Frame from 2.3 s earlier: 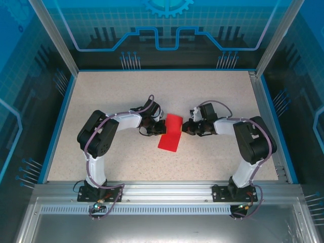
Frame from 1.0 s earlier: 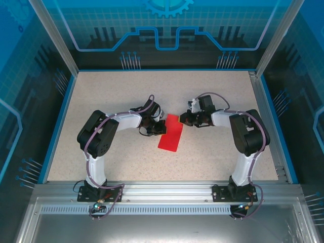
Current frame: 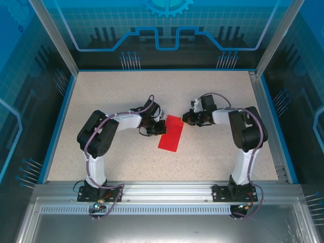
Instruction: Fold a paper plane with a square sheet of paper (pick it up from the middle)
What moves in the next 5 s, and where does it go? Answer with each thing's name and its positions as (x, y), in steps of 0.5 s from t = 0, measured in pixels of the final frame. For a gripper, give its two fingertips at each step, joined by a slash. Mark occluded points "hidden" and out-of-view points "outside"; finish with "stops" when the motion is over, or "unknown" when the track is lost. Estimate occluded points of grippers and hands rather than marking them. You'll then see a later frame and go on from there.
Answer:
robot's left gripper: (165, 134)/(165, 134) (165, 134)/(165, 134) (165, 134)/(165, 134) (165, 134)/(165, 134) (165, 137)/(165, 137) (158, 136)/(162, 133) (157, 135)/(162, 132) (158, 137)/(163, 133) (159, 146)/(165, 142) (160, 148)/(166, 144) (163, 145)/(168, 141)
robot's right gripper: (182, 121)/(182, 121) (182, 121)/(182, 121) (182, 119)/(182, 119) (183, 119)/(183, 119) (183, 122)/(184, 123) (178, 139)/(182, 141) (176, 139)/(180, 140) stops

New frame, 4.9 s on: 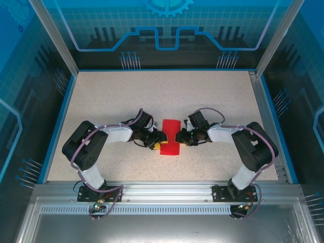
robot's left gripper: (162, 146)/(167, 143) (165, 141)/(167, 139) (167, 136)/(168, 135) (167, 137)/(168, 135) (167, 137)/(168, 136) (166, 138)/(169, 135) (166, 140)/(167, 139) (167, 151)/(168, 150) (163, 147)/(163, 147) (161, 145)/(161, 145) (160, 145)/(160, 145)
robot's right gripper: (176, 141)/(180, 142) (177, 141)/(181, 142) (166, 146)/(175, 142) (160, 152)/(170, 145) (166, 149)/(169, 146) (171, 146)/(171, 146) (179, 144)/(179, 144) (180, 146)/(180, 146) (172, 140)/(172, 140) (171, 139)/(171, 139) (172, 137)/(172, 137)

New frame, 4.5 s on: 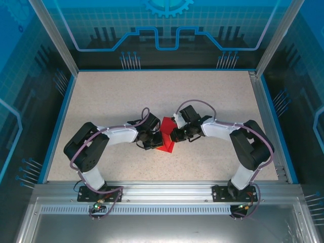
robot's left gripper: (161, 145)/(161, 145) (160, 145)/(160, 145) (160, 145)/(160, 145) (159, 145)/(160, 145) (159, 145)/(160, 145) (159, 145)/(160, 145) (159, 145)/(160, 145) (160, 142)/(160, 142) (166, 133)/(166, 133) (166, 137)/(166, 137) (166, 139)/(166, 139)

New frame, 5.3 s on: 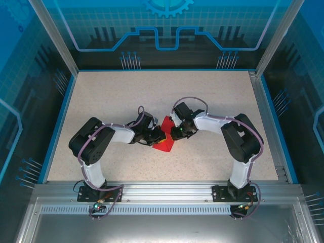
robot's left gripper: (166, 139)/(166, 139) (165, 139)/(165, 139) (165, 139)/(166, 139) (166, 139)/(166, 139) (166, 139)/(166, 139) (166, 139)/(166, 139) (165, 141)/(166, 140) (167, 137)/(168, 136) (165, 137)/(165, 136) (160, 130)/(161, 129) (159, 126)/(160, 125)
robot's right gripper: (173, 137)/(175, 137) (172, 136)/(173, 136) (165, 146)/(165, 146) (166, 148)/(166, 148) (167, 150)/(168, 150) (165, 144)/(165, 144) (167, 149)/(168, 149) (167, 149)/(168, 149) (168, 149)/(168, 149) (170, 148)/(170, 148) (171, 149)/(171, 149)

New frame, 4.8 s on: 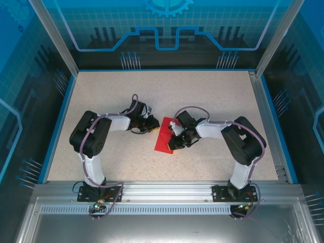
robot's left gripper: (158, 127)/(159, 127) (166, 134)/(168, 133) (166, 138)/(166, 138) (166, 139)/(167, 138) (166, 139)/(167, 138) (166, 139)/(167, 138) (165, 138)/(167, 137) (165, 138)/(167, 137) (165, 138)/(167, 137) (165, 138)/(167, 137) (162, 132)/(164, 131)
robot's right gripper: (170, 149)/(170, 149) (171, 149)/(172, 149) (170, 146)/(171, 146) (172, 153)/(173, 153) (170, 149)/(171, 149) (171, 150)/(174, 150) (175, 141)/(180, 143) (176, 140)/(182, 143) (173, 141)/(179, 144) (171, 141)/(175, 142) (174, 139)/(174, 139)

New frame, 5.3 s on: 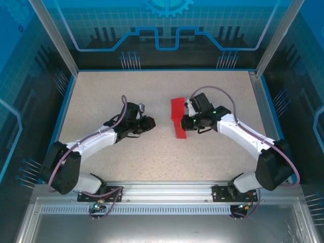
red folded paper: (180, 117) (177, 132) (175, 139) stops
robot's left gripper: (151, 125)/(154, 124) (132, 127)/(136, 124) (134, 128)/(139, 124) (166, 128)/(168, 127) (167, 131)/(169, 130) (166, 129)/(168, 128) (166, 125)/(170, 124) (169, 128)/(172, 127) (167, 132)/(170, 131) stops
robot's right gripper: (183, 126)/(183, 126) (191, 133)/(192, 133) (162, 143)/(168, 142) (167, 145)/(168, 146) (167, 151)/(168, 152) (164, 150)/(166, 150) (179, 138)/(184, 140) (181, 150)/(187, 151) (180, 151)/(186, 153) (174, 144)/(181, 146) (175, 139)/(179, 140)

